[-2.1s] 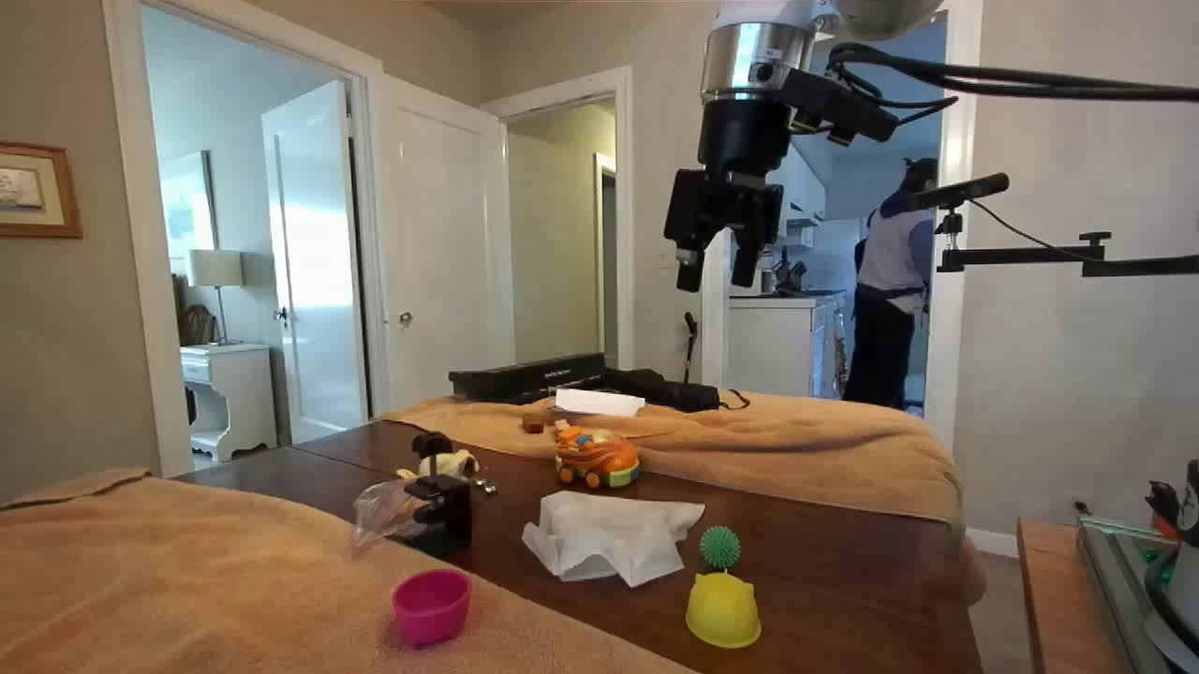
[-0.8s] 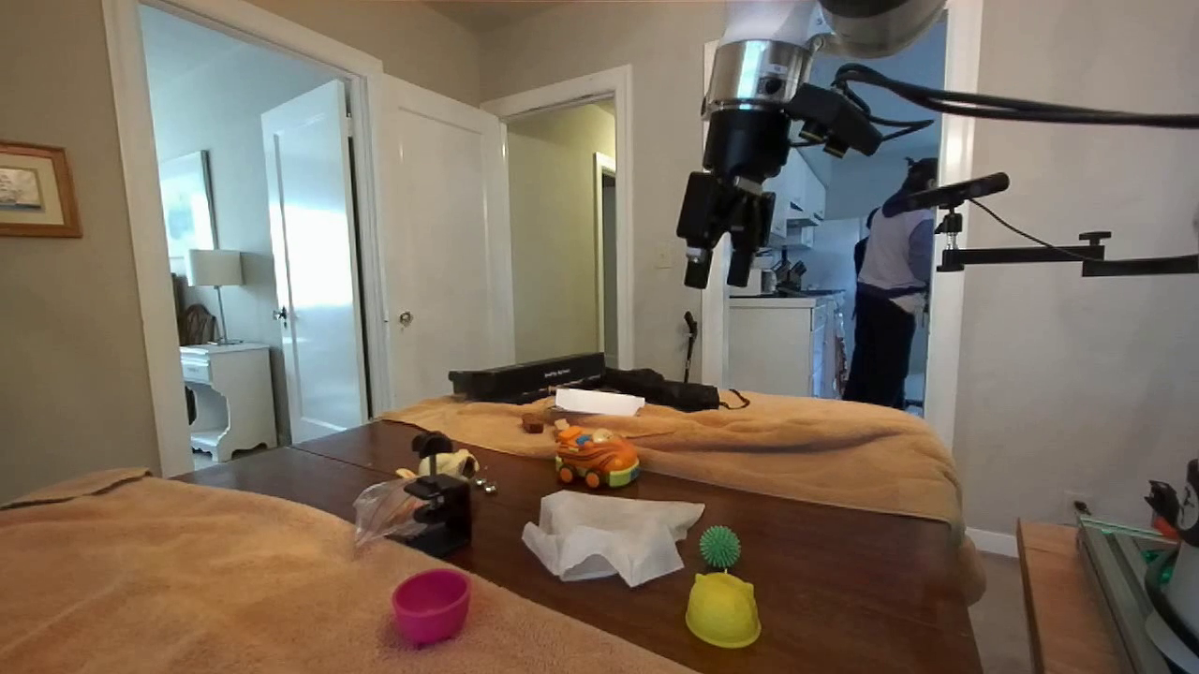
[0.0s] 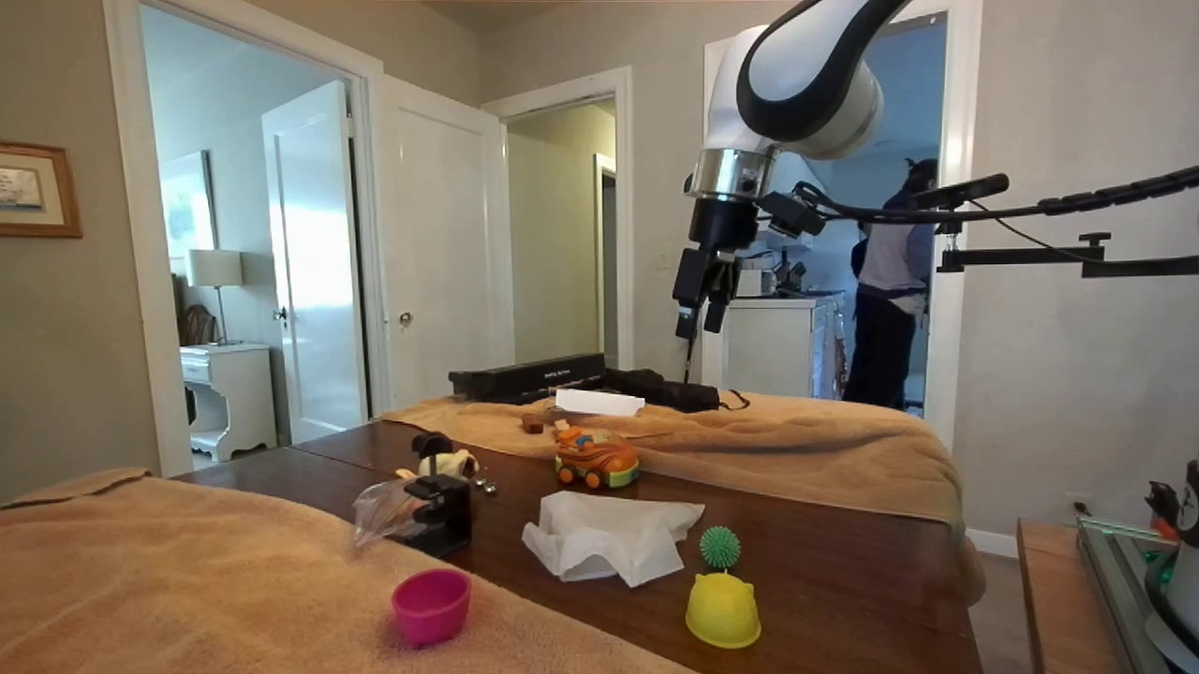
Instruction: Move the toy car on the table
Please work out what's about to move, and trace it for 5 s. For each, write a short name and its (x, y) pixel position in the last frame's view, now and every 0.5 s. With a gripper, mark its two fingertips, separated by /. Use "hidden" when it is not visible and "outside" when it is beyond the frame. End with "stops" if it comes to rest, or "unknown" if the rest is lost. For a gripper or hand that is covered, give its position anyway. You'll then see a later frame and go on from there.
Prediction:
gripper: (711, 331)/(686, 336) (712, 337)/(684, 343) (690, 350)/(658, 356) (656, 384)/(627, 391) (642, 397)/(614, 406) (634, 406)/(607, 417) (625, 401)/(596, 412) (620, 401)/(599, 413) (610, 423)/(587, 435) (608, 427)/(584, 439) (603, 428)/(577, 439)

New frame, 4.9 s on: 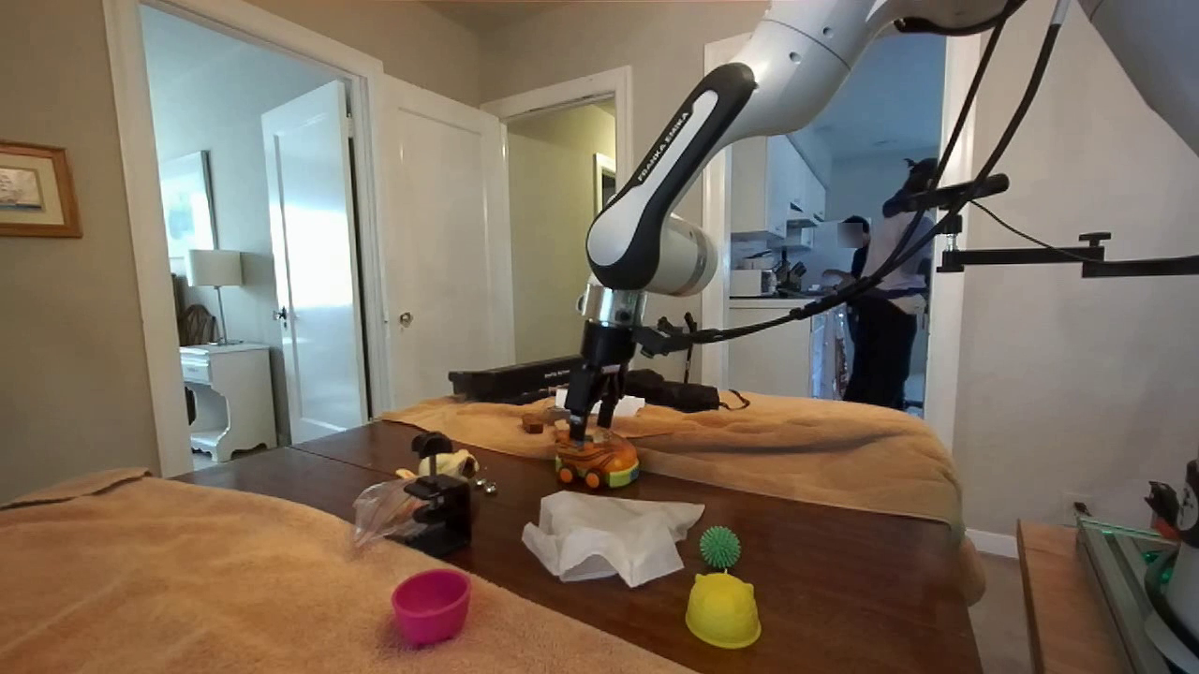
orange toy car: (596, 459) (596, 459) (596, 459) (596, 459) (597, 459) (600, 460) (607, 463) (624, 468) (640, 472) (655, 476) (666, 480)
gripper: (605, 426)/(579, 438) (601, 433)/(574, 445) (601, 440)/(574, 452) (597, 445)/(577, 454) (597, 446)/(577, 455) (599, 446)/(581, 457) (603, 447)/(584, 459) (622, 451)/(603, 463) (638, 454)/(619, 467) (650, 456)/(631, 470) (662, 460)/(644, 475)

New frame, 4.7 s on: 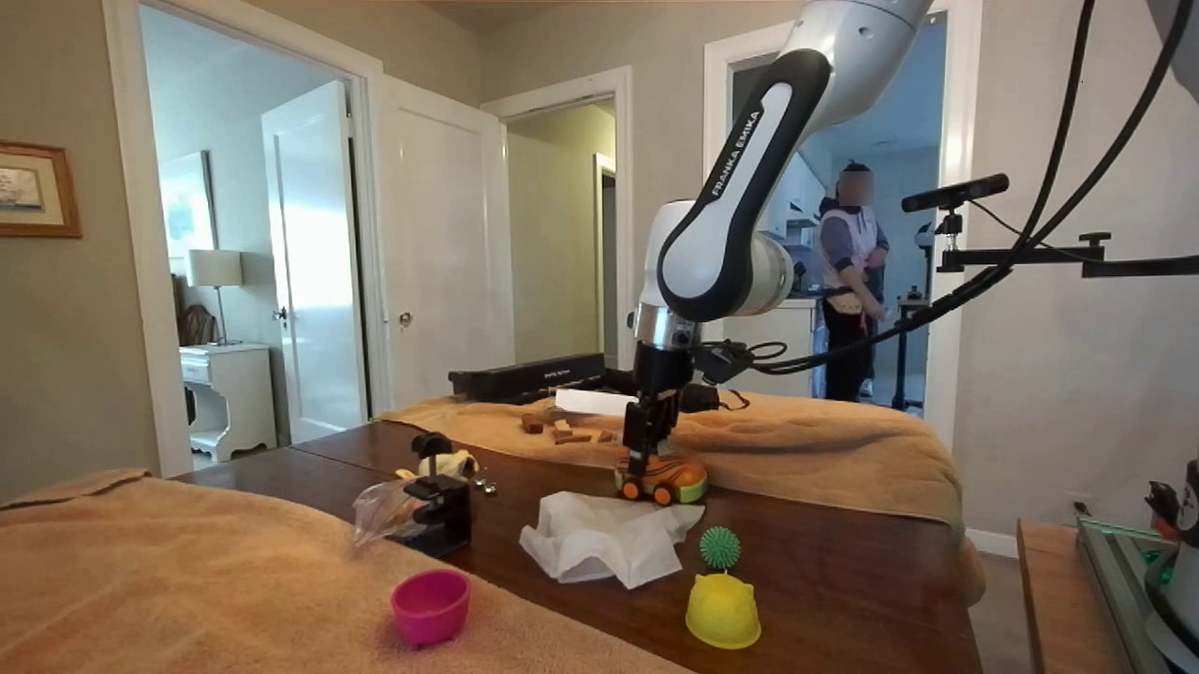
orange toy car: (661, 477) (670, 482) (677, 486) (678, 487) (678, 487) (674, 485) (661, 481) (647, 475) (632, 470) (619, 463) (605, 457)
gripper: (656, 458)/(638, 472) (666, 462)/(649, 477) (670, 468)/(653, 483) (673, 468)/(656, 484) (673, 468)/(656, 484) (671, 467)/(653, 482) (658, 461)/(638, 476) (643, 456)/(623, 470) (630, 451)/(610, 464) (618, 446)/(598, 459) (605, 443)/(585, 455)

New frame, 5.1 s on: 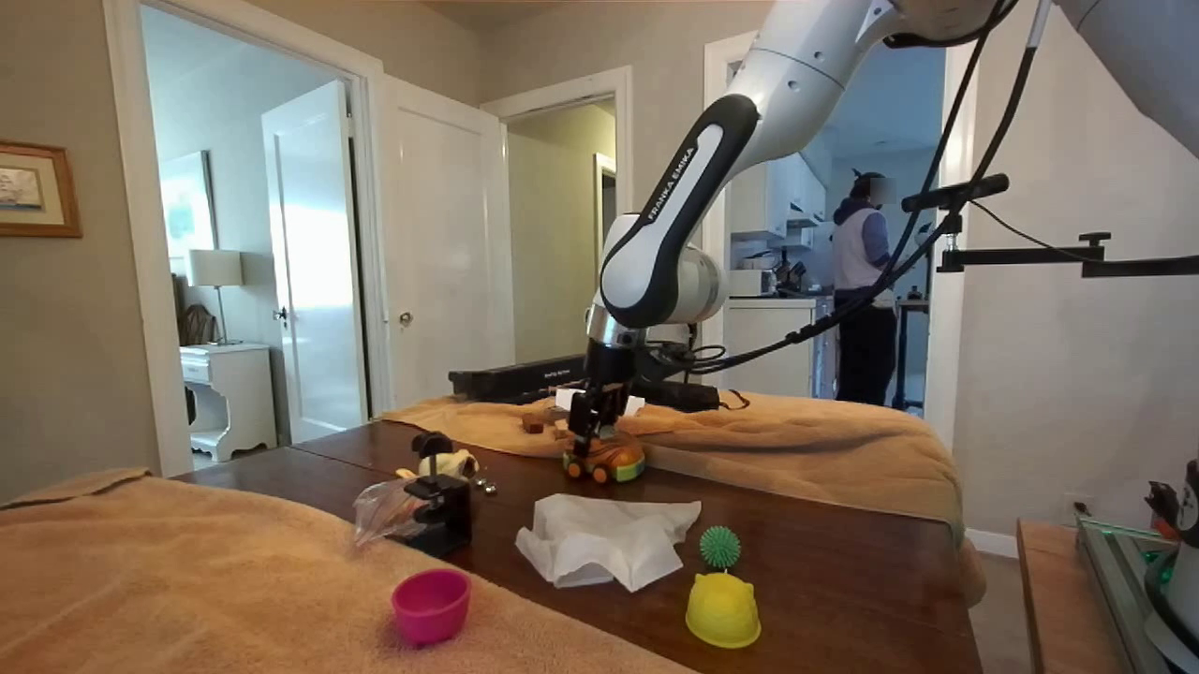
orange toy car: (603, 457) (591, 453) (582, 450) (574, 448) (581, 450) (589, 452) (603, 457) (623, 463) (635, 468) (641, 471) (648, 473)
gripper: (604, 442)/(583, 455) (592, 439)/(571, 451) (582, 436)/(561, 448) (576, 434)/(554, 445) (576, 435)/(554, 446) (581, 436)/(559, 447) (605, 443)/(582, 454) (624, 448)/(600, 459) (635, 451)/(612, 462) (644, 453)/(620, 465) (649, 455)/(625, 467)

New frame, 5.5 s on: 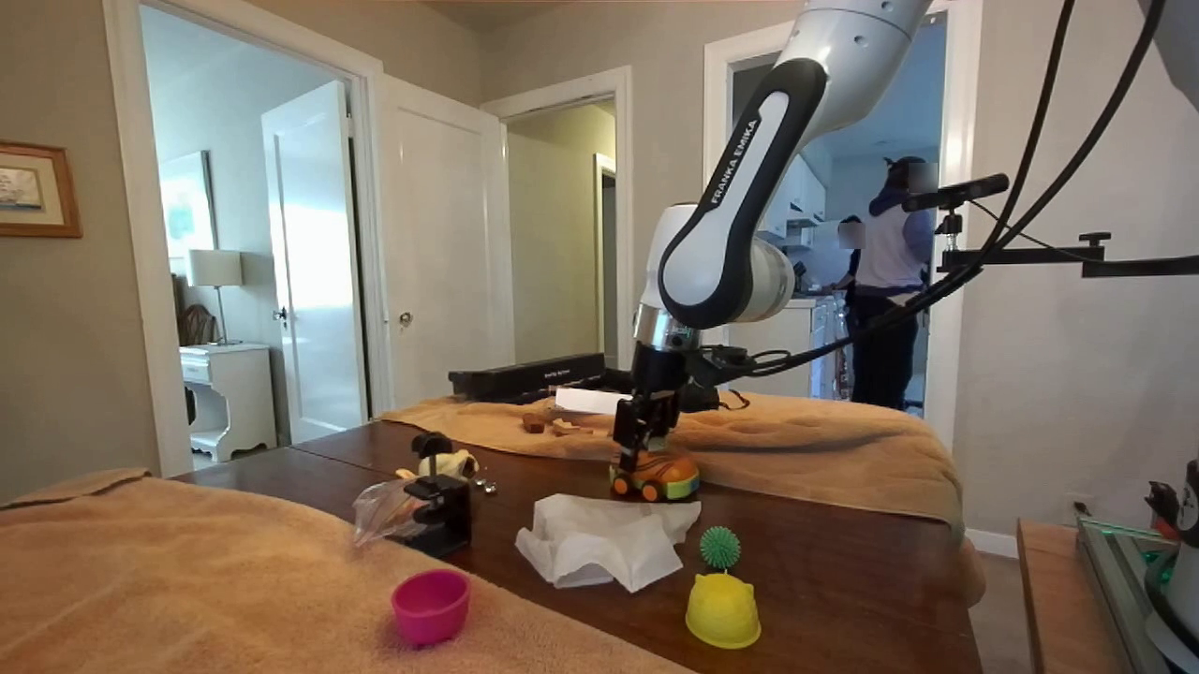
orange toy car: (654, 476) (653, 480) (652, 483) (662, 483) (690, 488) (752, 502) (868, 533) (977, 569) (982, 637) hidden hidden
gripper: (652, 456)/(629, 468) (659, 460)/(627, 477) (646, 450)/(612, 467) (645, 415)/(610, 428) (650, 376)/(613, 388) (659, 363)/(623, 375) (670, 358)/(635, 369) stops

